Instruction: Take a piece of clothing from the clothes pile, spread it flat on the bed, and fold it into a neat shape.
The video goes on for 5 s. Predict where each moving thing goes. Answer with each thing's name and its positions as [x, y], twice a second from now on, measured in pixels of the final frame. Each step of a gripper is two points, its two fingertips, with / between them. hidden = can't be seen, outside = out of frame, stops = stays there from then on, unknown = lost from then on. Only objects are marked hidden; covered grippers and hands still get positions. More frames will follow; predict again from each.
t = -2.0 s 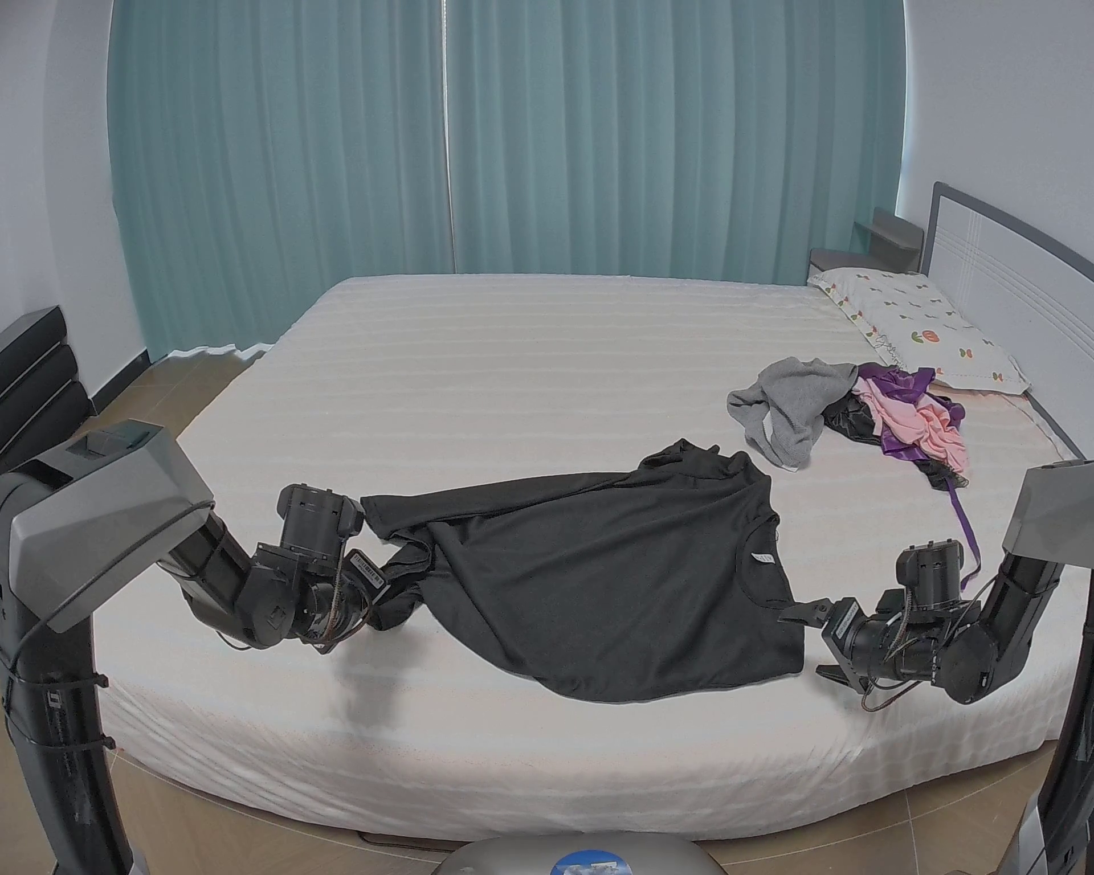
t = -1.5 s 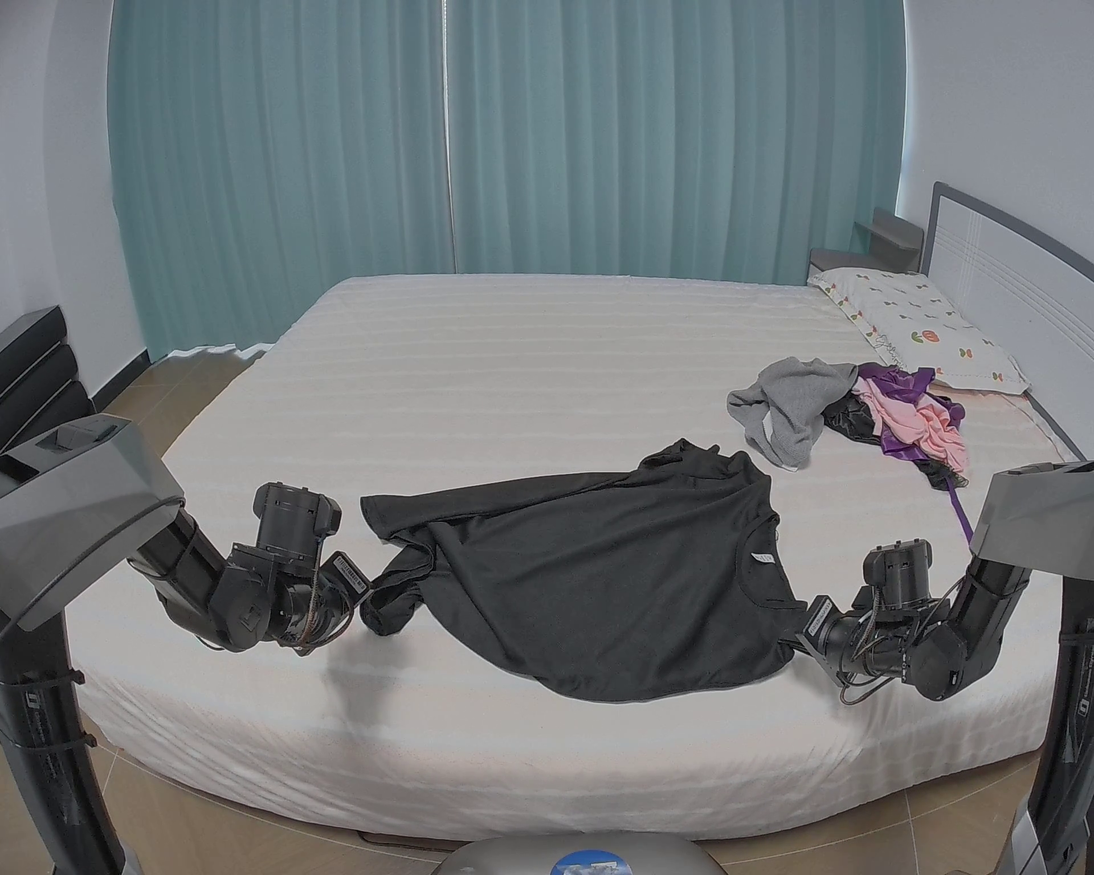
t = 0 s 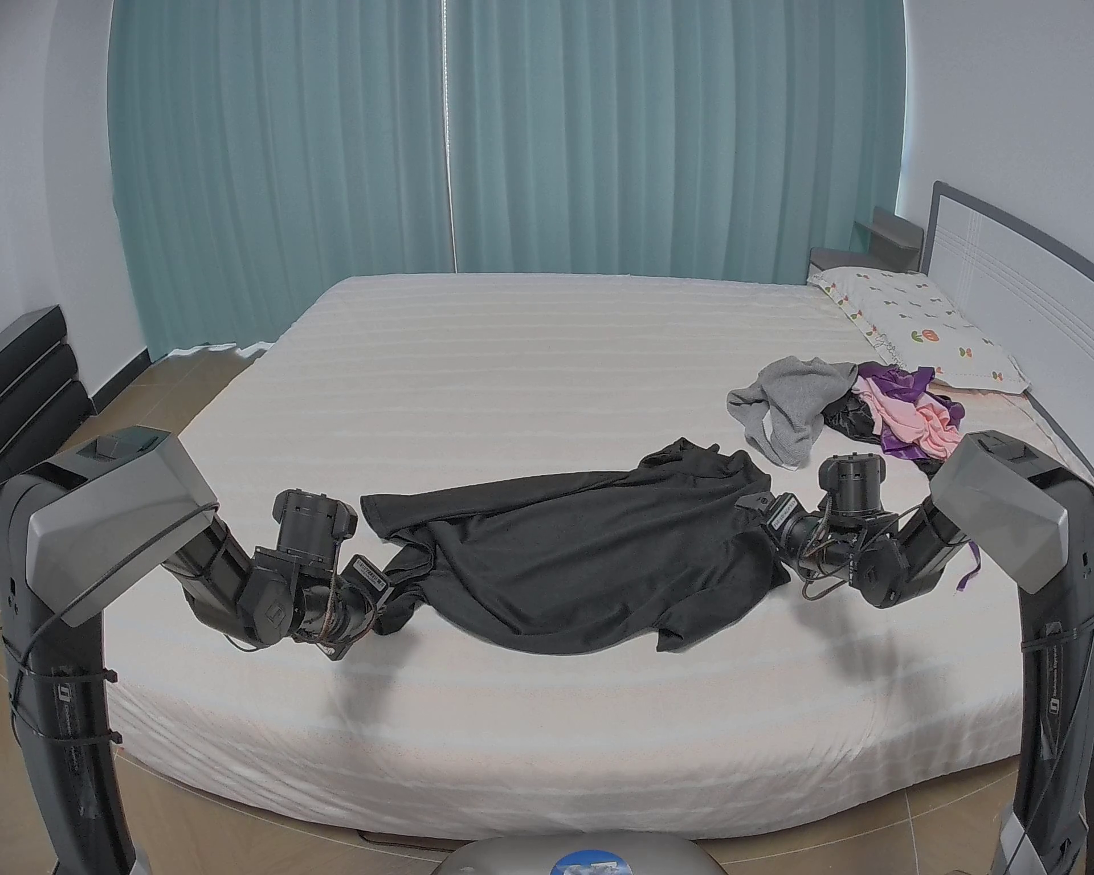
black T-shirt: [595, 554] [594, 554] [594, 554] [593, 554] [593, 554] [593, 554] [594, 554] [603, 556] [613, 564] stops
robot's right gripper: [744, 508]/[781, 556] [729, 568]/[772, 617] [712, 585]/[757, 631] [733, 603]/[736, 606] [734, 601]/[740, 607] [712, 578]/[754, 616] [735, 597]/[738, 599] [767, 598]/[769, 601] [812, 621]/[814, 624] [801, 635]/[845, 675] [783, 619]/[830, 655]

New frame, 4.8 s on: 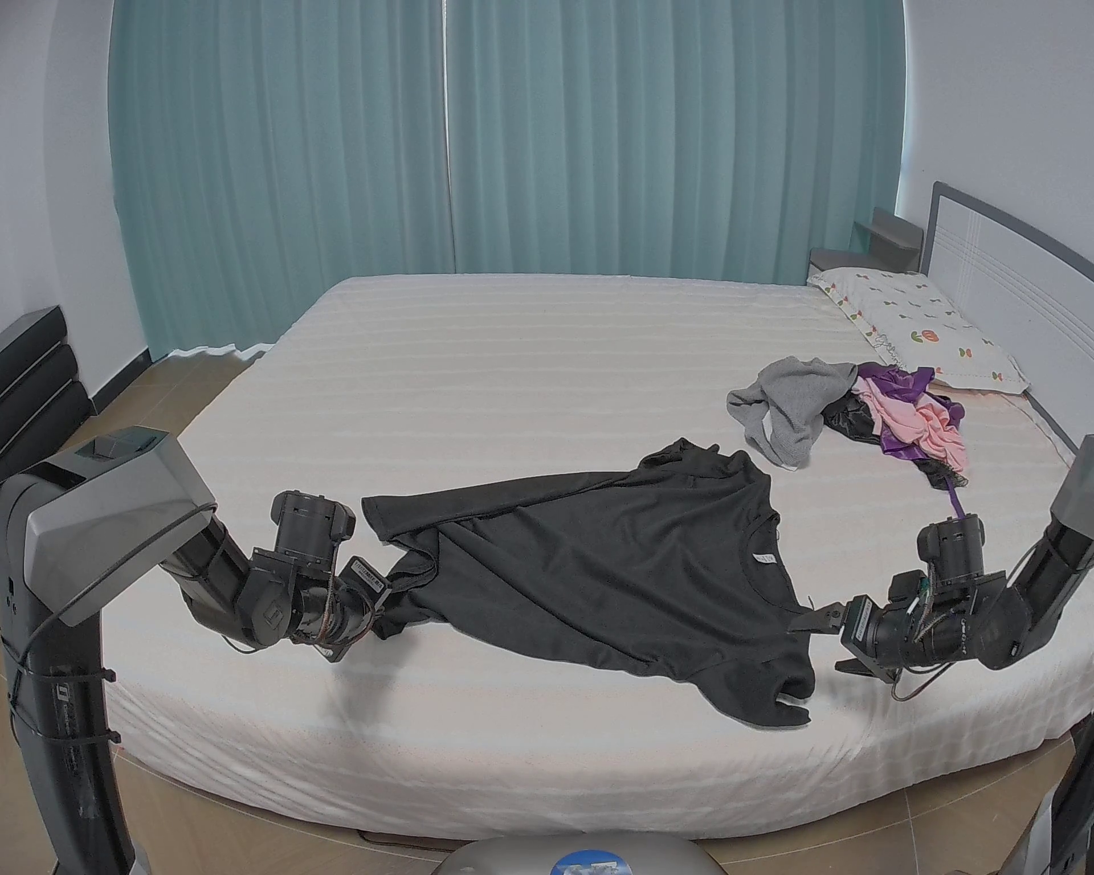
black T-shirt: [619, 569] [619, 569] [619, 568] [619, 568] [619, 567] [619, 567] [617, 568] [613, 569] [602, 570] [590, 572] [584, 575]
robot's left gripper: [378, 614]/[380, 610] [378, 614]/[380, 611] [378, 614]/[380, 611] [378, 614]/[380, 611] [377, 610]/[380, 607] [353, 617]/[377, 582] [354, 642]/[409, 596] [376, 631]/[379, 629] [315, 631]/[319, 629] [305, 639]/[308, 637] [308, 630]/[311, 628]
robot's right gripper: [791, 630]/[837, 667] [774, 613]/[818, 644] [796, 580]/[798, 582] [806, 544]/[808, 547] [796, 542]/[831, 592] [817, 565]/[847, 622] [818, 573]/[847, 632] [807, 609]/[845, 656] [761, 615]/[808, 655] [770, 597]/[773, 599] [765, 592]/[780, 603]

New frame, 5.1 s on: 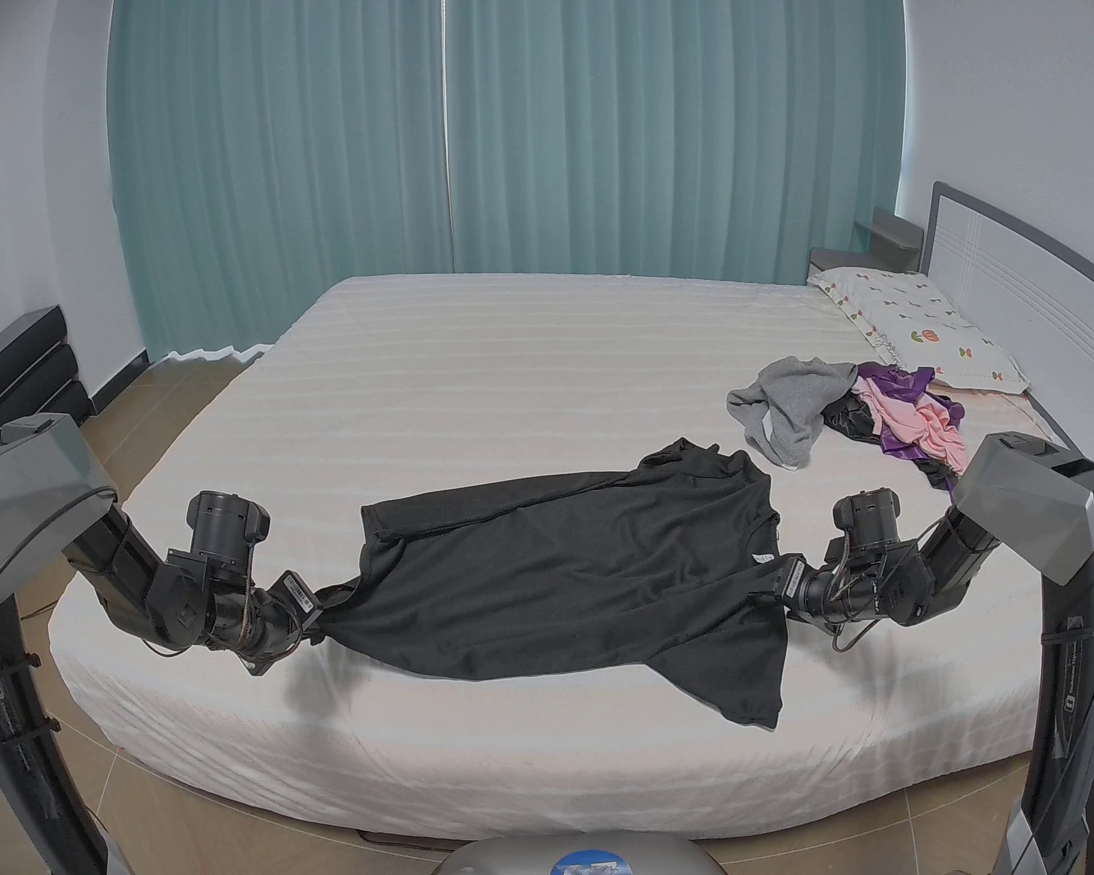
black T-shirt: [583, 576] [583, 576] [580, 573] [577, 563] [576, 564] [576, 564] [580, 568] [587, 575] [599, 589] [600, 605] [600, 608]
robot's left gripper: [312, 632]/[315, 629] [316, 644]/[319, 641] [315, 649]/[318, 646] [318, 653]/[321, 650] [321, 653]/[324, 650] [321, 652]/[324, 649] [321, 653]/[324, 649] [317, 653]/[320, 650] [306, 657]/[309, 654] [306, 683]/[310, 681] [319, 699]/[322, 697]
robot's right gripper: [753, 593]/[789, 616] [748, 601]/[800, 628] [759, 600]/[762, 602] [756, 552]/[759, 554] [746, 552]/[792, 585] [741, 622]/[793, 642] [744, 642]/[762, 649] [786, 657]/[788, 658] [825, 718]/[828, 719] [824, 749]/[838, 752] [805, 676]/[855, 697]

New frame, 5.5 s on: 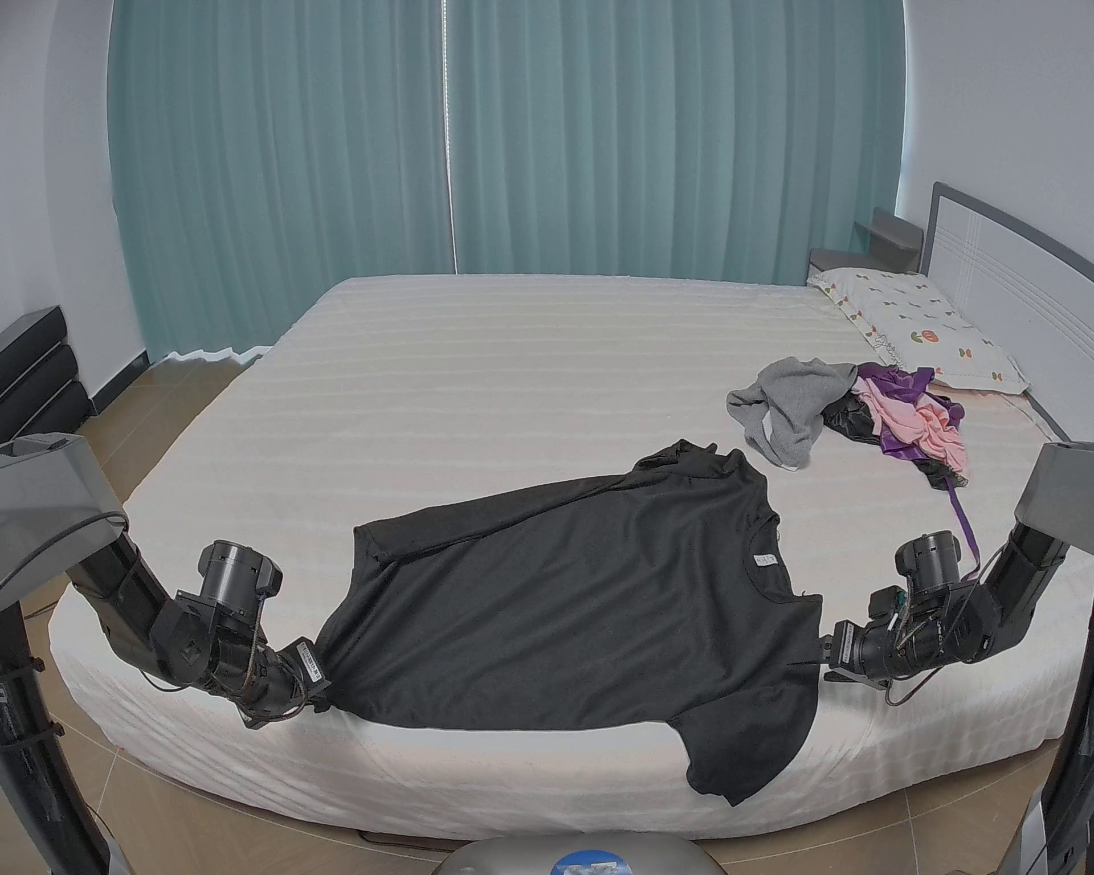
black T-shirt: [600, 608] [600, 608] [600, 608] [601, 609] [602, 611] [603, 612] [602, 614] [606, 616] [625, 619] [641, 629] [643, 657]
robot's left gripper: [319, 700]/[322, 698] [319, 701]/[322, 698] [320, 700]/[323, 698] [319, 700]/[322, 698] [318, 700]/[321, 698] [318, 705]/[322, 703] [283, 713]/[343, 671] [272, 671]/[321, 618] [269, 663]/[316, 607] [277, 664]/[323, 606] [304, 650]/[348, 586]
robot's right gripper: [790, 663]/[827, 679] [816, 682]/[818, 683] [822, 679]/[835, 685] [779, 661]/[818, 675] [807, 682]/[811, 683] [831, 695]/[834, 697] [815, 673]/[862, 699] [825, 637]/[863, 680] [824, 623]/[859, 670] [827, 606]/[860, 656] [826, 604]/[859, 654]

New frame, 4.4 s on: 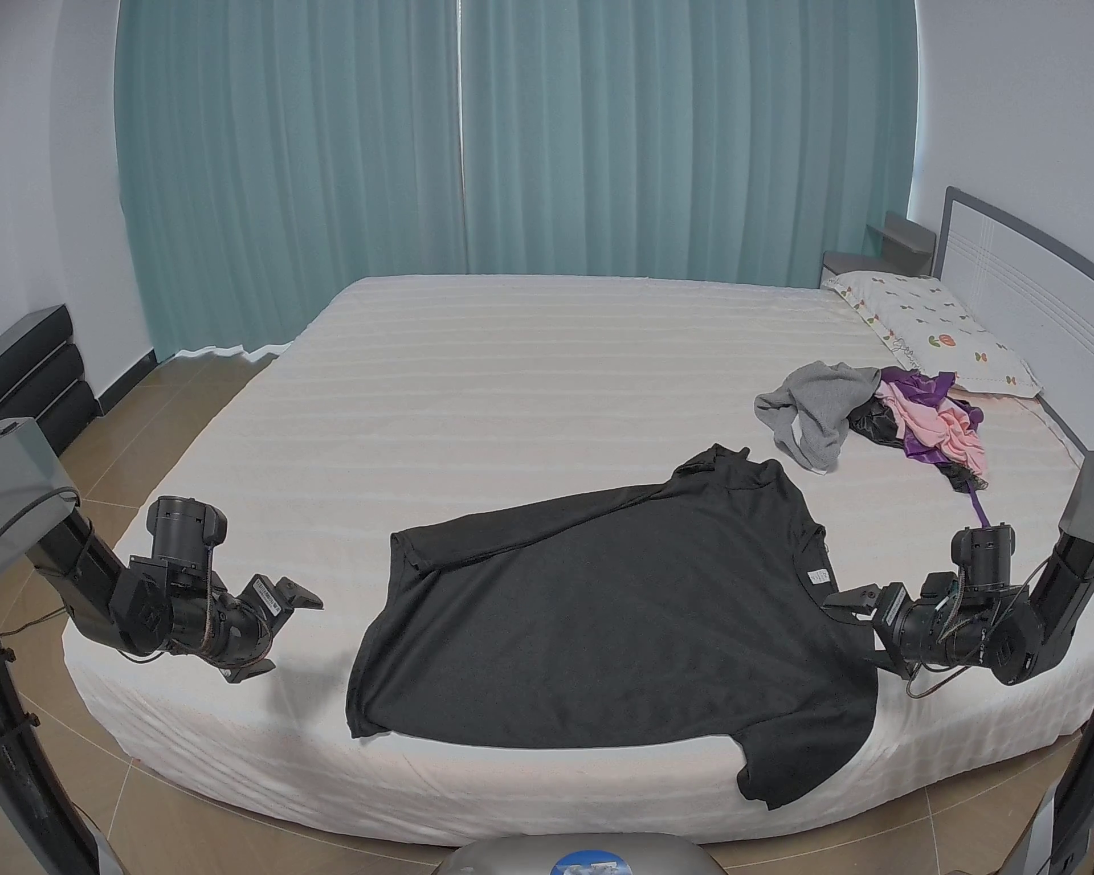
black T-shirt: [641, 622] [643, 656] [643, 660] [643, 660] [642, 659] [638, 657] [628, 645] [617, 638] stops
robot's left gripper: [274, 664]/[321, 607] [296, 657]/[339, 594] [364, 609]/[413, 548] [399, 604]/[453, 555] [412, 602]/[454, 564] [409, 553]/[411, 551] [397, 486]/[399, 483] [376, 466]/[378, 463] [370, 471]/[373, 468] [371, 484]/[374, 482] [371, 489]/[373, 486]
robot's right gripper: [827, 606]/[860, 656] [827, 604]/[860, 654] [823, 604]/[856, 654] [824, 604]/[856, 654] [820, 605]/[852, 654] [821, 601]/[853, 651] [819, 601]/[852, 651] [819, 556]/[849, 609] [796, 489]/[833, 535] [774, 491]/[819, 523] [785, 507]/[795, 515]

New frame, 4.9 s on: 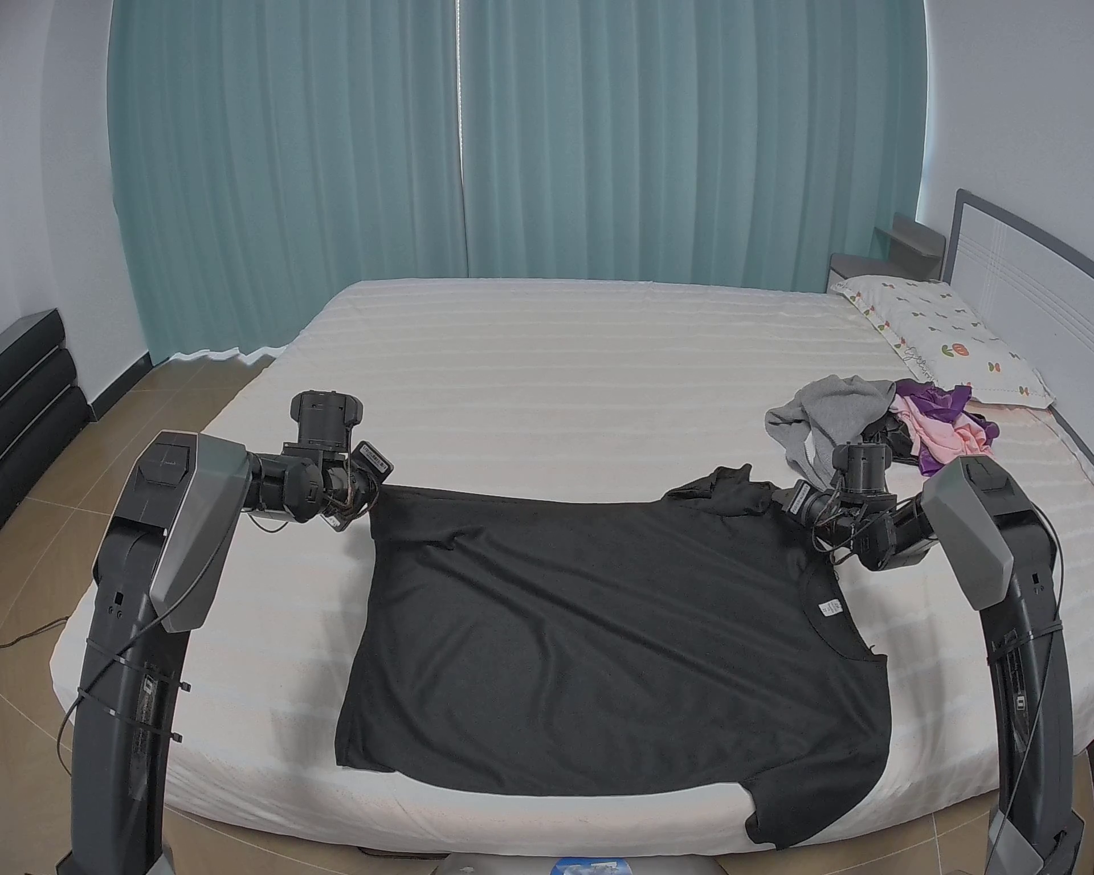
robot's left gripper: [371, 489]/[373, 486] [370, 487]/[372, 484] [370, 487]/[372, 485] [368, 502]/[370, 499] [370, 503]/[373, 501] [370, 486]/[373, 483] [373, 464]/[375, 461] [384, 473]/[386, 470] [369, 513]/[406, 469] [343, 518]/[386, 466] [319, 598]/[368, 541]
robot's right gripper: [777, 501]/[804, 520] [802, 484]/[804, 485] [779, 468]/[811, 497] [747, 473]/[792, 504] [764, 496]/[776, 502] [786, 468]/[788, 470] [807, 437]/[810, 439] [804, 452]/[807, 454] [780, 464]/[814, 489] [789, 474]/[833, 509] [812, 543]/[857, 585]

